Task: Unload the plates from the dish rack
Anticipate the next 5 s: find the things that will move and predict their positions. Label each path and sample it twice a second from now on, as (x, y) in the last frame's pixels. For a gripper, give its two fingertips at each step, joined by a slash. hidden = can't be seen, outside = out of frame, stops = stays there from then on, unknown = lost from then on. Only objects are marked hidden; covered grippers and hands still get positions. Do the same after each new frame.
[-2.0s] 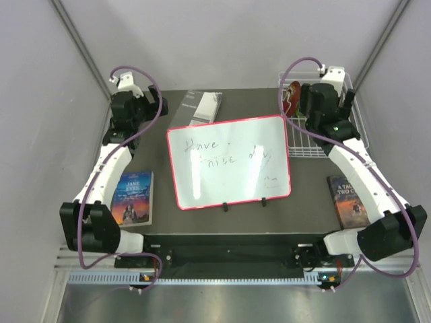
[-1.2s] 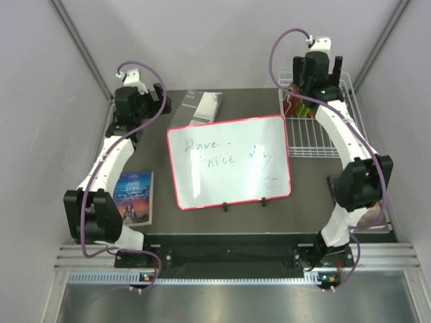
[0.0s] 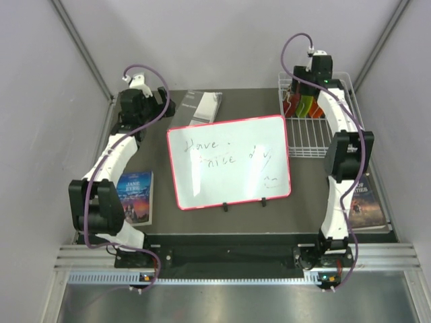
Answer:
red floral plate: (292, 99) (292, 99) (292, 99) (293, 93) (296, 64) (262, 67) (224, 77) (208, 81) (201, 84) (199, 86) (199, 89)
robot's left gripper: (154, 109)/(175, 104) (154, 109)/(174, 104) (154, 109)/(174, 104) (152, 110)/(172, 105) (154, 110)/(174, 105) (154, 102)/(170, 95) (164, 95)/(171, 89) (175, 96)/(179, 91) (179, 90)/(186, 86) (183, 85)/(186, 84) (185, 85)/(185, 85)
robot's right gripper: (292, 90)/(309, 91) (291, 97)/(302, 96) (296, 97)/(298, 97) (296, 95)/(299, 95) (304, 65)/(307, 65) (259, 65)/(261, 65) (228, 77)/(230, 77) (215, 80)/(216, 80) (209, 83)/(210, 83) (207, 87)/(208, 87) (206, 89)/(207, 89)

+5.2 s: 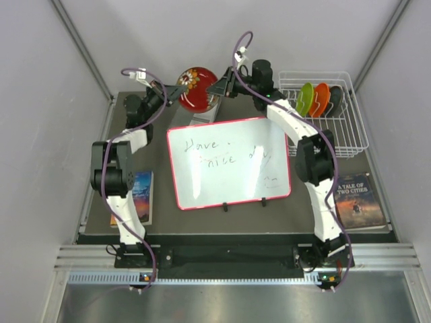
red floral plate: (199, 90) (188, 101) (161, 114) (145, 126) (141, 135) (140, 139) stops
lime green plate: (305, 100) (305, 100) (305, 100) (305, 100) (305, 100) (305, 100) (305, 100) (305, 100) (305, 100) (304, 97) (296, 74)
robot's left gripper: (185, 86)/(185, 86) (175, 92)/(176, 92) (135, 107)/(135, 107) (130, 126)/(130, 126) (127, 137)/(128, 136) (124, 147)/(131, 139) (115, 143)/(125, 132) (127, 125)/(137, 117) (155, 113)/(167, 107) stops
robot's right gripper: (206, 90)/(208, 90) (223, 81)/(230, 83) (254, 81)/(262, 84) (272, 78)/(282, 80) (275, 85)/(286, 88) (279, 87)/(292, 90) (292, 87)/(308, 90) (301, 92)/(316, 94) (310, 99)/(317, 100) (312, 99)/(313, 99) (318, 75)/(319, 75)

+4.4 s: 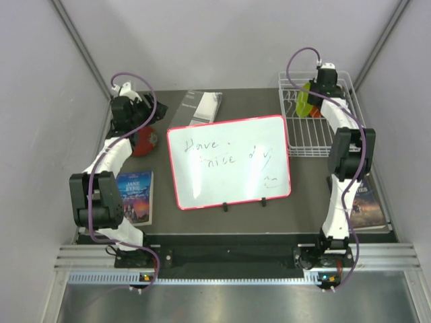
lime green plate: (305, 100) (297, 77) (278, 63) (223, 84) (205, 94) (192, 91) (160, 100) (138, 121) (137, 132) (139, 139) (139, 140)
robot's left gripper: (155, 112)/(167, 107) (153, 110)/(167, 105) (164, 104)/(175, 99) (179, 97)/(187, 93) (188, 95)/(193, 92) (189, 96)/(190, 96) (138, 102)/(138, 102) (124, 129)/(124, 129) (126, 140)/(126, 140) (123, 149)/(132, 141) (120, 140)/(132, 129)
robot's right gripper: (312, 99)/(313, 99) (316, 78)/(317, 78) (283, 64)/(284, 64) (230, 85)/(231, 85) (213, 93)/(213, 93) (209, 92)/(216, 92) (248, 78)/(260, 79) (266, 79)/(280, 80) (271, 81)/(284, 83) (280, 83)/(295, 85) (297, 78)/(314, 81)

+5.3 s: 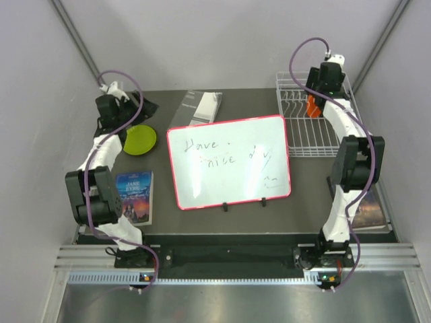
orange plate: (317, 100) (316, 100) (315, 98) (322, 75) (301, 65) (257, 74) (239, 82) (234, 83) (194, 77) (152, 106) (132, 130)
robot's left gripper: (146, 112)/(158, 106) (168, 106)/(180, 102) (171, 103)/(182, 100) (174, 105)/(184, 102) (202, 87)/(210, 85) (227, 83)/(232, 80) (228, 79)/(231, 77) (229, 78)/(229, 77) (189, 74)/(190, 74) (140, 105)/(141, 104) (123, 132)/(124, 131)
robot's right gripper: (311, 88)/(328, 91) (322, 95)/(333, 97) (324, 100)/(324, 100) (330, 85)/(331, 85) (309, 69)/(310, 69) (266, 78)/(267, 78) (248, 86)/(249, 86) (243, 85)/(245, 86) (259, 79)/(267, 82) (281, 82)/(291, 86) (292, 94)/(302, 98)

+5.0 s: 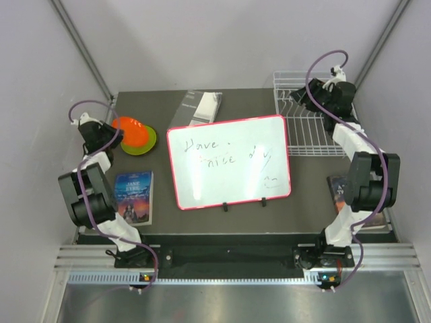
orange plate: (131, 132) (135, 139) stops
dark teal plate: hidden hidden hidden (327, 100) (327, 100) (327, 100) (327, 100) (328, 100) (334, 90) (320, 71) (264, 84)
robot's left gripper: (121, 133)/(123, 132) (124, 141)/(128, 137) (121, 144)/(133, 131) (116, 139)/(131, 128) (126, 123)/(140, 113) (171, 96)/(184, 93) (177, 97)/(190, 94) (177, 97)/(190, 94) (176, 97)/(190, 94) (184, 87)/(194, 84) (206, 87)/(211, 84)
robot's right gripper: (292, 94)/(302, 98) (295, 93)/(306, 97) (304, 96)/(317, 101) (320, 96)/(335, 101) (336, 86)/(351, 92) (333, 91)/(345, 95) (332, 96)/(338, 97) (334, 98)/(336, 98) (340, 86)/(342, 86) (330, 68)/(332, 68) (256, 89)/(257, 89)

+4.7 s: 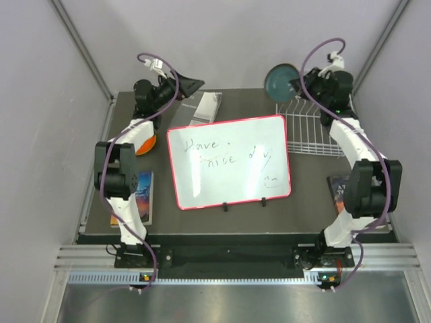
dark teal plate: (282, 83) (248, 84) (223, 83) (218, 84) (189, 92) (152, 107) (135, 124) (135, 132) (135, 138) stops
robot's left gripper: (196, 84)/(204, 81) (209, 83)/(214, 81) (212, 85)/(215, 83) (213, 85)/(214, 85) (180, 95)/(181, 94) (142, 113)/(144, 112) (128, 128)/(129, 126) (130, 140)/(131, 138) (127, 145)/(132, 138) (118, 140)/(131, 127) (117, 114)/(134, 105)
robot's right gripper: (291, 81)/(293, 81) (242, 89)/(243, 89) (229, 77)/(229, 78) (225, 80)/(229, 82) (258, 74)/(265, 77) (274, 93)/(282, 97) (276, 91)/(285, 93) (276, 92)/(286, 95) (276, 92)/(286, 95) (282, 94)/(294, 96) (290, 98)/(304, 100)

